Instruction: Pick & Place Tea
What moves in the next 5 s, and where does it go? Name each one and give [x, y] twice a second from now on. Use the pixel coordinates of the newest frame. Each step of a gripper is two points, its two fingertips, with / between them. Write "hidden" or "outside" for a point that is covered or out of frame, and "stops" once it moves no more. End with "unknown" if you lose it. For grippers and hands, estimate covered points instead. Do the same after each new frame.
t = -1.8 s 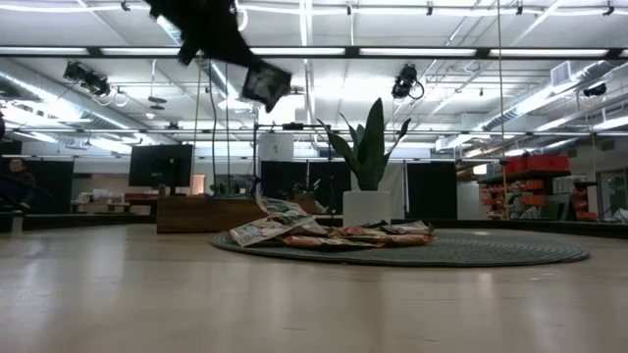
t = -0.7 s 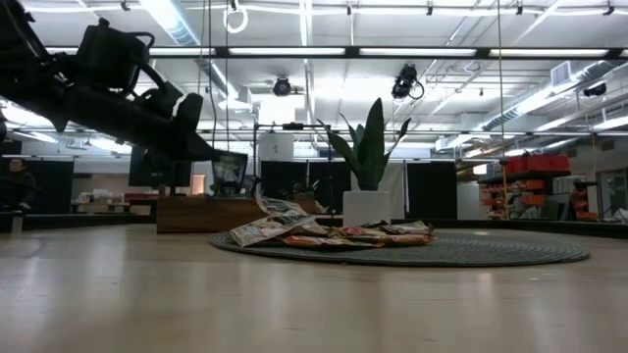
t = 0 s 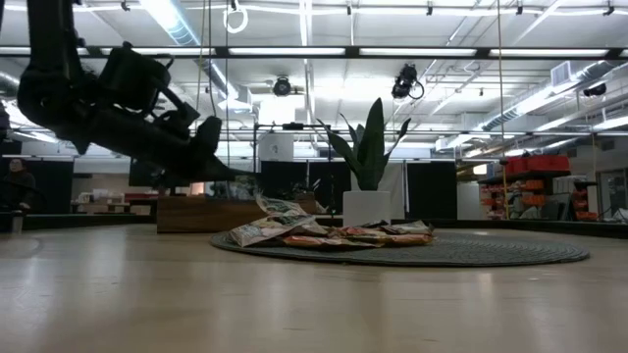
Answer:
beige tea packet: [404, 228] [404, 228] [404, 228] [404, 228] [404, 228] [404, 228] [404, 228] [404, 228] [404, 229] [402, 229] [395, 212]
robot's left gripper: [235, 176]/[235, 176] [243, 182]/[247, 180] [237, 160]/[248, 154] [233, 85]/[241, 74] [246, 27]/[250, 14] outside outside outside outside outside outside
robot's right gripper: outside outside outside [376, 39]/[382, 45] [422, 132]/[432, 136] [423, 199]/[445, 210] [407, 202]/[429, 219] [398, 208]/[420, 225] [399, 217]/[418, 232] [409, 225]/[410, 226] [400, 190]/[400, 190]

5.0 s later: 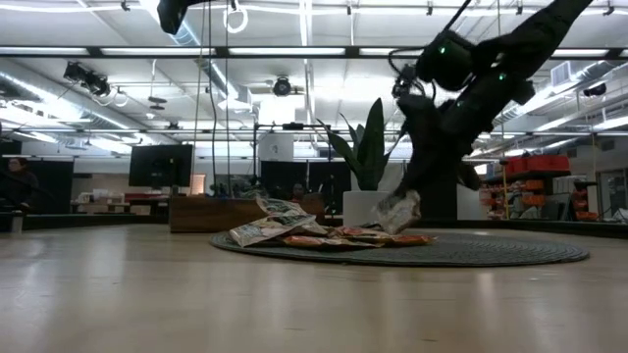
beige tea packet: [395, 212] [376, 101] [357, 72] [338, 43] [319, 14] [317, 16] [291, 48] [229, 126] [211, 162] [198, 190] [195, 199]
robot's left gripper: outside [248, 8]/outside [275, 24]/outside [298, 23]/outside [300, 23]/outside [302, 6]/outside [279, 50]/[279, 50] [224, 110]/[224, 110] [205, 146]/[205, 146] [197, 173]/[197, 173] [195, 181]/[195, 181]
robot's right gripper: [400, 190]/[400, 190] [384, 86]/[384, 86] [353, 25]/[353, 25] [334, 5]/[334, 5] outside outside outside outside/[336, 4] outside/[333, 6] stops

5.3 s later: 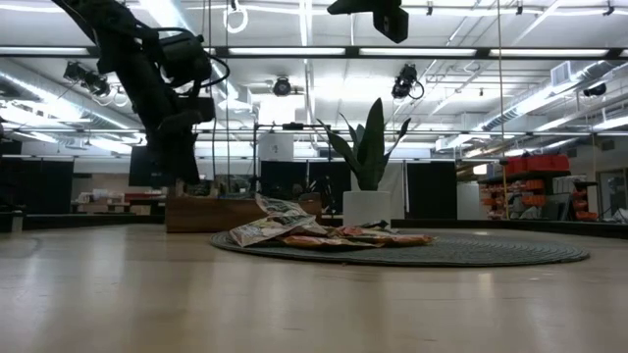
white printed tea packet: [287, 212] [287, 212] [287, 212] [287, 212] [287, 212] [287, 212] [290, 208] [298, 198] [305, 188] [257, 155] [206, 156]
robot's left gripper: [195, 181]/[197, 180] [217, 152]/[222, 150] [235, 123]/[244, 105] [255, 126]/[268, 101] [255, 194]/[275, 173] [263, 203]/[284, 180] [263, 208]/[284, 185] [267, 204]/[280, 190] [277, 186]/[278, 186] [234, 134]/[235, 134] [186, 142]/[186, 142]
robot's right gripper: outside/[330, 8] outside/[331, 9] outside/[335, 11] outside outside outside outside outside stops

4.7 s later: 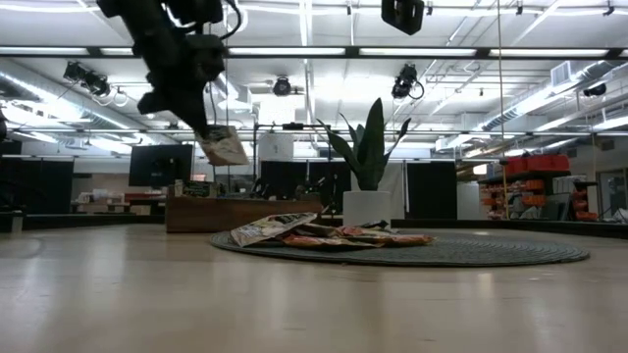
white printed tea packet: [222, 146] [196, 163] [195, 178] [197, 183] [197, 183] [196, 192] [196, 199] stops
robot's left gripper: [204, 133]/[204, 133] [184, 147]/[184, 147] [185, 164]/[185, 164] [187, 169]/[187, 169] [187, 169]/[187, 169] [186, 177]/[186, 177] [186, 176]/[188, 177] [186, 169]/[192, 171] [204, 122]/[212, 115] [219, 89]/[226, 75] [213, 83]/[219, 68]
robot's right gripper: outside outside outside outside outside outside outside outside outside/[351, 6] [331, 103]/[341, 121] [291, 160]/[320, 187]

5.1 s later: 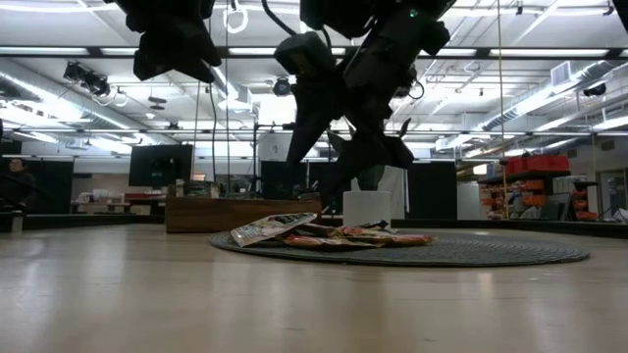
white printed tea packet: [271, 227] [271, 227] [265, 229] [263, 229] [262, 229] [260, 230] [258, 231] [267, 151] [276, 70] [280, 40] [280, 43]
robot's left gripper: [211, 81]/[217, 65] [205, 72]/[206, 56] [208, 71]/[208, 55] [211, 72]/[213, 57] [211, 72]/[213, 57] [211, 72]/[213, 56] [211, 72]/[213, 57] [215, 67]/[218, 51] [258, 33]/[258, 9] [287, 24]/outside [306, 51]/outside
robot's right gripper: [291, 162]/[324, 191] [281, 180]/[317, 209] [276, 188]/[314, 217] [284, 189]/[328, 221] [271, 197]/[314, 232] [280, 208]/[311, 233] [296, 219]/[297, 220] [305, 121]/[305, 121] [312, 35]/[312, 35] [321, 25]/[321, 25] [318, 23]/[318, 23]

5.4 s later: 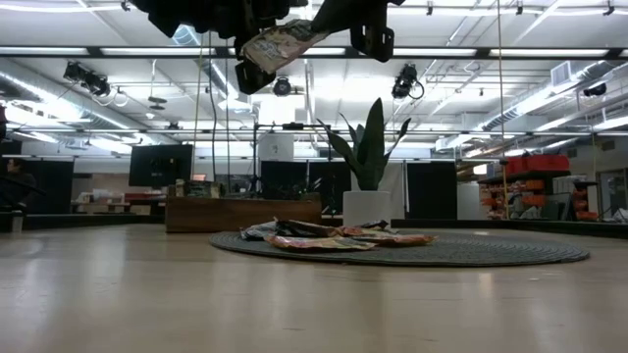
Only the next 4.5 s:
white printed tea packet: [281, 45] [285, 50] hidden hidden hidden hidden hidden hidden [272, 0] [274, 1]
robot's left gripper: [305, 39]/[303, 8] [309, 29]/[309, 28] outside outside outside outside outside outside [257, 4]/outside [266, 10]/outside
robot's right gripper: [318, 27]/[318, 27] [325, 15]/[327, 27] outside/[322, 6] outside outside outside outside outside outside outside

